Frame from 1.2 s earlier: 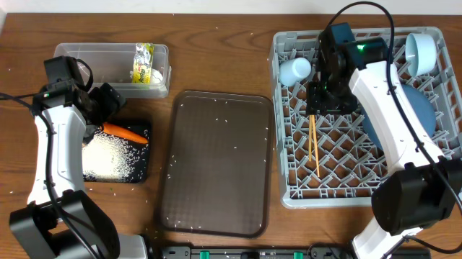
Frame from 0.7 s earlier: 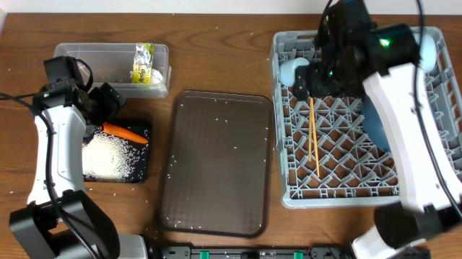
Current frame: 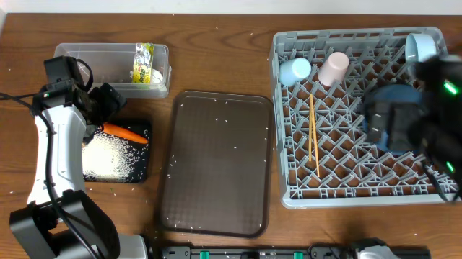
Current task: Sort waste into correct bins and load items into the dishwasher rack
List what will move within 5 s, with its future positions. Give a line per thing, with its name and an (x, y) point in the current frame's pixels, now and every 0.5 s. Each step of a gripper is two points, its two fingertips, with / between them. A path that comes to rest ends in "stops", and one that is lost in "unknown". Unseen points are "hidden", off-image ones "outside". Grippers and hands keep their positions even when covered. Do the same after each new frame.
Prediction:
robot's left gripper: (95, 127)/(119, 101) (94, 127)/(119, 101) (94, 127)/(119, 102) (94, 127)/(119, 102) (94, 127)/(119, 102) (92, 128)/(117, 102) (116, 104)/(155, 104) (122, 141)/(161, 143) (122, 145)/(161, 146) stops
robot's right gripper: (371, 105)/(429, 108) (371, 122)/(419, 127) (353, 143)/(394, 146) (349, 145)/(389, 148) stops

